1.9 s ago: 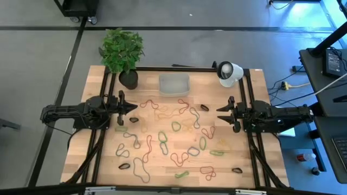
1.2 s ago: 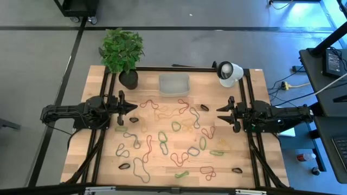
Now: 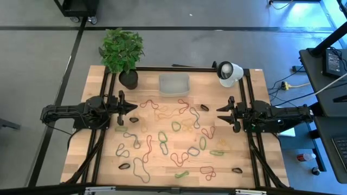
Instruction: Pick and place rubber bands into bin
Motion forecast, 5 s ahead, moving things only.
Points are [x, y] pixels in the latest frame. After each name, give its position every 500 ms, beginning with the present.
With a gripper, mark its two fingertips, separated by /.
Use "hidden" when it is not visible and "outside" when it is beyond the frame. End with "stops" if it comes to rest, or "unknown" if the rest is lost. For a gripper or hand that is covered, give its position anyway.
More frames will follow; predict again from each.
robot's right gripper: [217, 117]/[216, 111] [218, 113]/[217, 107] [219, 104]/[220, 98] [211, 95]/[214, 90] [206, 102]/[210, 98] [208, 107]/[211, 104] [205, 104]/[208, 102] [206, 109]/[208, 107] [202, 101]/[202, 101] [175, 85]/[175, 85] [174, 88]/[175, 86]

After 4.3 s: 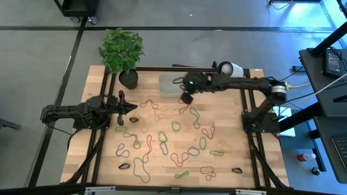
robot's left gripper: [138, 107]/[138, 107] [138, 107]/[138, 107] [138, 107]/[138, 107] [138, 107]/[138, 107] [138, 107]/[138, 107] [137, 105]/[137, 105] [136, 103]/[136, 103] [140, 107]/[140, 107] [136, 114]/[136, 114] [127, 124]/[127, 124] [122, 127]/[122, 127]
robot's right gripper: [185, 87]/[185, 87] [174, 87]/[174, 86] [175, 86]/[177, 83] [189, 85]/[190, 83] [200, 100]/[200, 100] [201, 103]/[201, 103] stops

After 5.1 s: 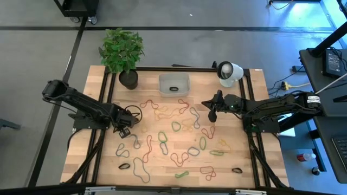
green rubber band: hidden hidden hidden hidden [121, 129] hidden hidden hidden hidden hidden [177, 86]
robot's left gripper: [122, 127]/[122, 128] [123, 126]/[124, 128] [121, 127]/[122, 129] [124, 128]/[124, 128] [132, 124]/[132, 124] [118, 127]/[120, 129] [122, 127]/[122, 127] [140, 119]/[140, 119] [169, 96]/[169, 96] [176, 80]/[176, 80] [173, 81]/[175, 84]

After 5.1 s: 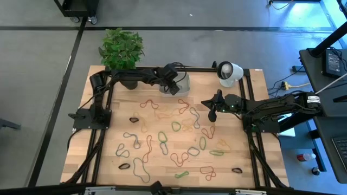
red rubber band: [183, 106] [183, 106] [183, 106] [183, 106] [183, 106] hidden hidden hidden hidden hidden [179, 87]
robot's left gripper: [173, 81]/[175, 84] [164, 85]/[167, 88] [154, 110]/[154, 110] [151, 114]/[151, 114] [149, 118]/[149, 118] [149, 117]/[149, 117] [149, 118]/[149, 118] [149, 115]/[149, 115] [149, 115]/[149, 115] [149, 113]/[149, 114] [150, 107]/[150, 110]
robot's right gripper: [201, 103]/[201, 102] [201, 103]/[201, 102] [199, 100]/[199, 99] [188, 99]/[189, 98] [186, 104]/[189, 101] [189, 105]/[190, 105] [193, 96]/[193, 96] [179, 74]/[179, 74] [179, 82]/[180, 81] [181, 81]/[183, 78] [195, 86]/[195, 86]

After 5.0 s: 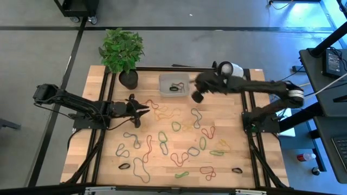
yellow rubber band: [169, 114] [169, 114] [169, 114] [169, 114] [169, 110] [169, 105] [169, 101] [172, 97] [175, 93] [178, 88] [178, 88]
robot's left gripper: [150, 107]/[150, 110] [152, 104]/[153, 107] [163, 104]/[164, 107] [167, 111]/[168, 115] [165, 114]/[166, 118] [165, 117]/[165, 117] [173, 95]/[173, 95] [176, 80]/[176, 80] [175, 83]/[176, 85] [167, 87]/[168, 90] [153, 109]/[153, 109]
robot's right gripper: [195, 86]/[195, 86] [205, 105]/[206, 105] [207, 106]/[207, 106] [207, 106]/[207, 105] [206, 105]/[206, 105] [206, 105]/[206, 105] [206, 105]/[206, 105] [206, 105]/[206, 104] [205, 105]/[206, 104] [205, 105]/[206, 104] [205, 112]/[205, 112]

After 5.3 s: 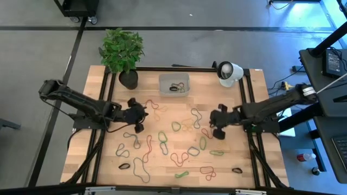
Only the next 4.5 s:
robot's left gripper: [148, 114]/[148, 114] [147, 117]/[147, 117] [146, 121]/[147, 121] [146, 123]/[146, 123] [146, 121]/[146, 121] [146, 124]/[146, 124] [146, 131]/[146, 131] stops
robot's right gripper: [210, 124]/[210, 124] [210, 150]/[210, 149] [208, 168]/[209, 163] [209, 170]/[209, 166] [212, 165]/[212, 165] [212, 148]/[212, 148] [198, 116]/[198, 116] [178, 80]/[178, 80] [173, 77]/[173, 77] [175, 83]/[175, 80]

